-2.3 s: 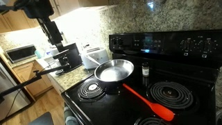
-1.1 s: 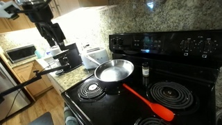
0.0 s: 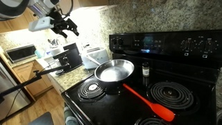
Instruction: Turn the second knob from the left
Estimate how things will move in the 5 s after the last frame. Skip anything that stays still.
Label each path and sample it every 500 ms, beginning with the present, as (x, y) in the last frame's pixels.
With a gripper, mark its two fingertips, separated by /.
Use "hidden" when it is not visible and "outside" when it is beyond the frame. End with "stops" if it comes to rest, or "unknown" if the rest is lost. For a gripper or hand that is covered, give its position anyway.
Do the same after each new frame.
gripper: (78, 35)/(67, 37) (80, 39)/(70, 41) (81, 38)/(71, 40) (81, 36)/(71, 39) (87, 29)/(78, 35) (95, 29)/(87, 34) (106, 35)/(97, 39) (108, 38)/(100, 42) (107, 38)/(99, 41) (111, 40)/(103, 41) (107, 43)/(101, 41)

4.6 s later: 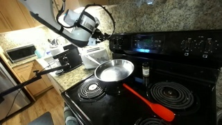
gripper: (111, 41)/(103, 41) (107, 43)/(101, 41) (108, 47)/(104, 43) (111, 46)/(107, 43) (111, 46)/(107, 43) (111, 46)/(107, 43) (111, 47)/(107, 43) (114, 46)/(109, 44) (118, 44)/(113, 42) stops

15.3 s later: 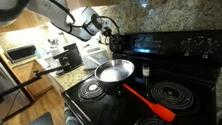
gripper: (119, 44)/(118, 43) (119, 44)/(118, 42) (118, 44)/(118, 42) (119, 44)/(118, 42) (121, 48)/(119, 44) (121, 49)/(118, 44) (120, 47)/(115, 44) (116, 47)/(111, 45) (108, 44)/(103, 43) (112, 42)/(107, 42) (117, 41)/(112, 41)

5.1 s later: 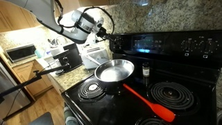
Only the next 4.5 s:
gripper: (118, 42)/(113, 41) (120, 45)/(115, 43) (118, 44)/(113, 43) (121, 43)/(116, 42) (123, 45)/(117, 44) (122, 45)/(118, 44) (123, 45)/(117, 44) (120, 42)/(114, 41) (122, 42)/(117, 41) (123, 42)/(118, 41)

